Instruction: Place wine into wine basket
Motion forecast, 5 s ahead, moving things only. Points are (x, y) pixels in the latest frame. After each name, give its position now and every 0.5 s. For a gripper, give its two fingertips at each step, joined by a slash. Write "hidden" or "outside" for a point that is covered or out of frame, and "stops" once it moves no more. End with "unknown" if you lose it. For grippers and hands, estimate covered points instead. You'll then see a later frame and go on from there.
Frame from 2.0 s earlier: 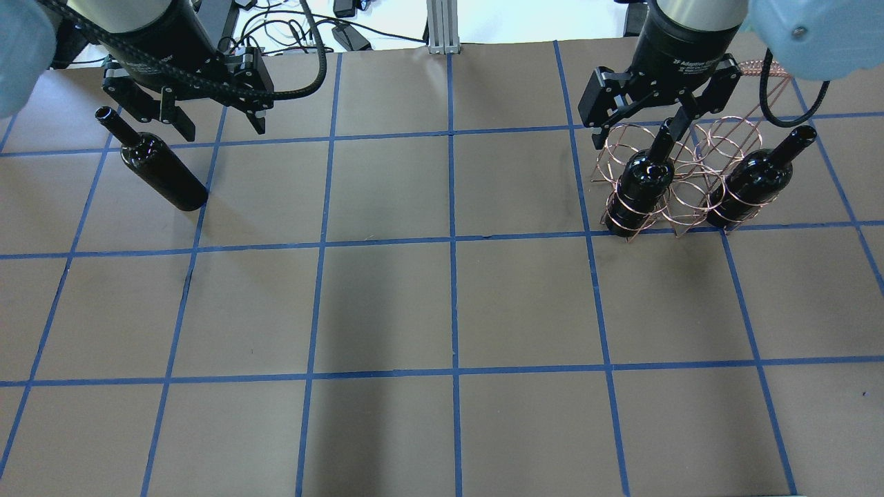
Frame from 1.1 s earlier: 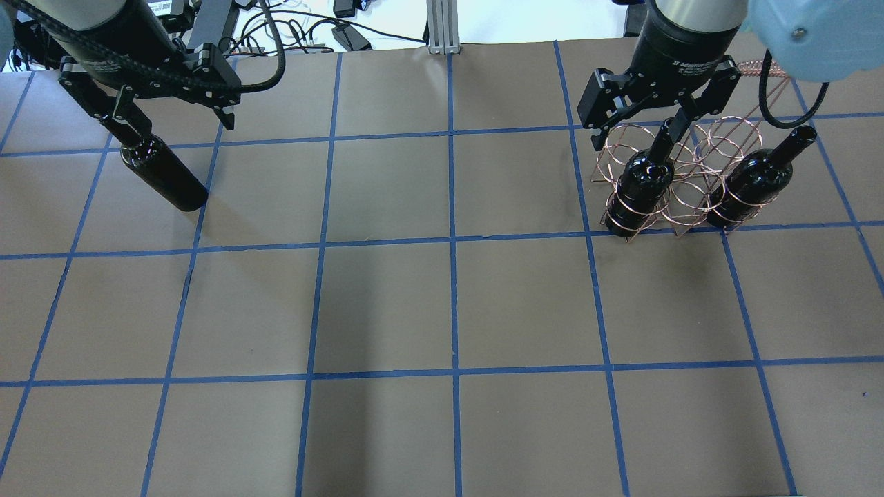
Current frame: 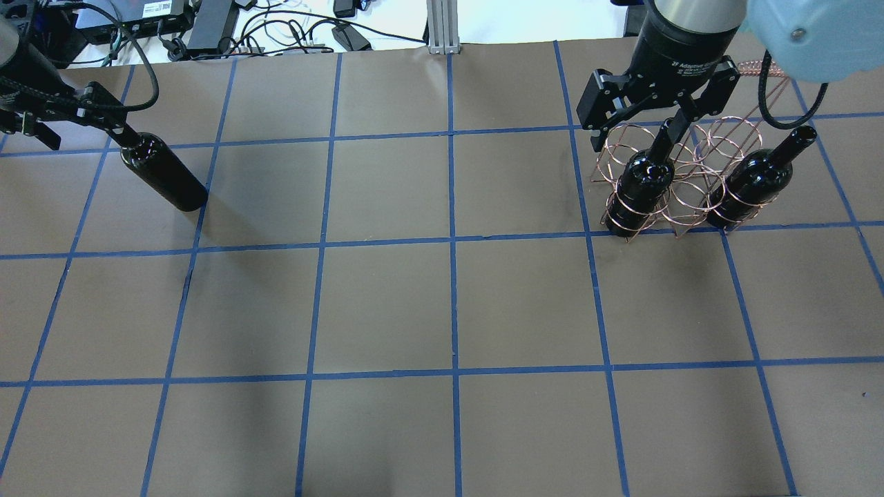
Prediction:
dark wine bottle: (160, 167) (160, 167) (160, 167) (160, 167) (160, 167) (161, 169) (161, 173) (190, 179) (274, 203) (340, 238) (381, 258)
robot's left gripper: (59, 143)/(122, 139) (74, 133)/(128, 134) (92, 127)/(142, 128) (102, 127)/(140, 127) (104, 127)/(139, 127) (108, 131)/(130, 131) (108, 136)/(127, 136) (128, 136)/(149, 134) (229, 164)/(253, 158) (318, 208)/(342, 199) (368, 239)/(389, 226)

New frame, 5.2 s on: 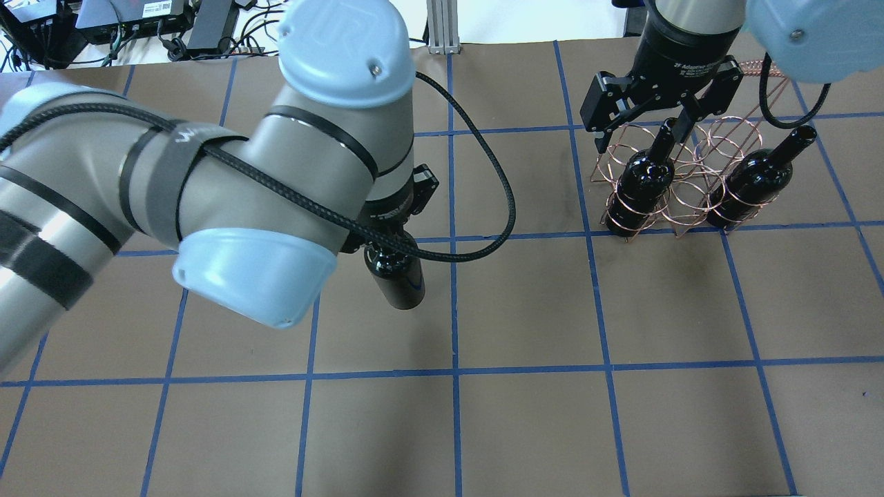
dark wine bottle: (394, 264) (419, 264) (425, 270) (428, 278) (428, 280) (429, 283) stops
robot's left gripper: (388, 246)/(408, 232) (405, 249)/(423, 235) (407, 255)/(425, 241) (409, 260)/(427, 247) (410, 262)/(429, 249) (409, 266)/(427, 253) (410, 273)/(434, 256) (381, 246)/(442, 217) (265, 169)/(336, 152) (188, 144)/(264, 136) (190, 148)/(266, 141)
robot's right gripper: (602, 147)/(674, 138) (602, 148)/(674, 139) (602, 149)/(674, 139) (600, 150)/(672, 141) (599, 150)/(671, 141) (603, 148)/(675, 136) (601, 147)/(675, 136) (602, 149)/(675, 140) (588, 144)/(661, 135) (504, 165)/(579, 161) (419, 215)/(492, 213)

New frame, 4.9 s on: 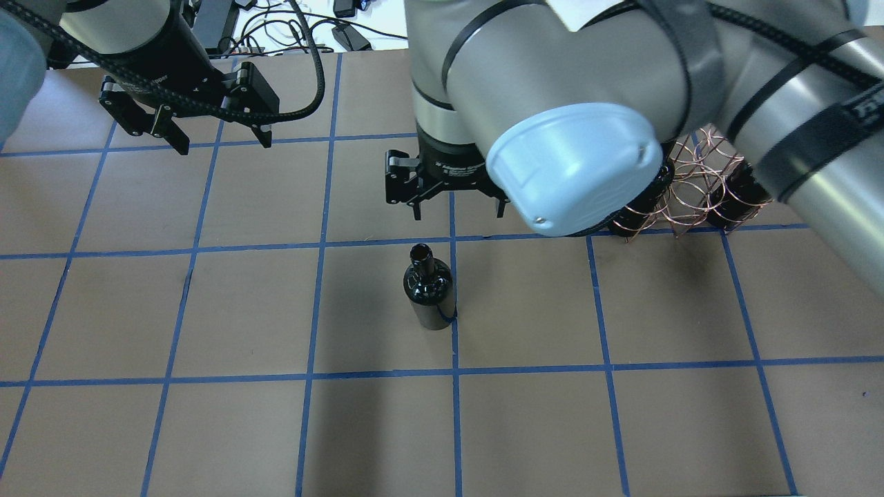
dark wine bottle: (430, 289) (430, 289) (430, 289) (430, 289) (430, 289) (430, 289) (430, 289) (430, 289) (429, 286) (446, 266) (515, 246)
robot's right gripper: (426, 211)/(500, 208) (392, 238)/(461, 238) (396, 256)/(461, 256) (391, 264)/(453, 265) (397, 265)/(445, 266) (406, 267)/(436, 268) (407, 264)/(438, 264) (408, 261)/(441, 261) (414, 260)/(437, 259) (428, 241)/(451, 239) (491, 196)/(515, 193)

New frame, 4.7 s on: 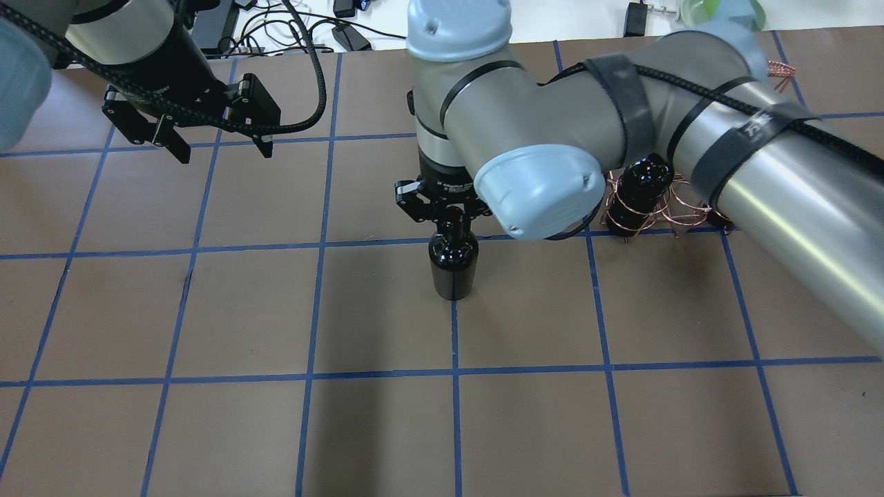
dark wine bottle: (453, 258) (545, 240) (638, 221) (720, 199) (751, 162) (735, 148) (730, 144) (730, 148) (728, 152) (723, 156) (718, 161)
robot's right gripper: (444, 227)/(466, 225) (521, 187)/(546, 184) (630, 173)/(656, 168) (742, 152)/(769, 143) (773, 107)/(798, 97) (754, 92)/(777, 81) (750, 96)/(772, 85) (759, 98)/(779, 87) (751, 100)/(771, 90) (746, 105)/(766, 96) (740, 112)/(759, 103)

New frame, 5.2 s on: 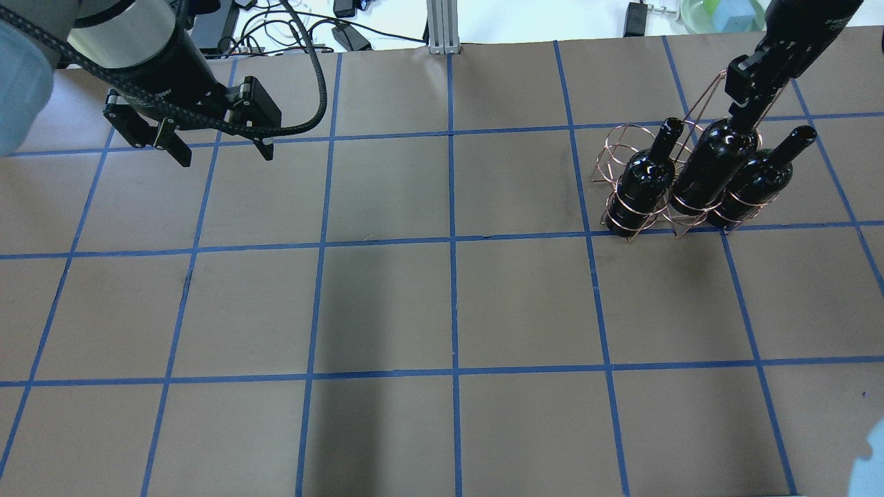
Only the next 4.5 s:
dark wine bottle: (716, 163) (712, 166) (709, 169) (706, 173) (702, 178) (698, 181) stops
robot's right gripper: (737, 113)/(756, 104) (732, 118)/(751, 110) (730, 123)/(747, 115) (726, 127)/(743, 118) (725, 136)/(742, 127) (723, 144)/(740, 136) (720, 151)/(738, 143) (717, 151)/(753, 134) (734, 124)/(800, 101) (673, 115)/(752, 106)

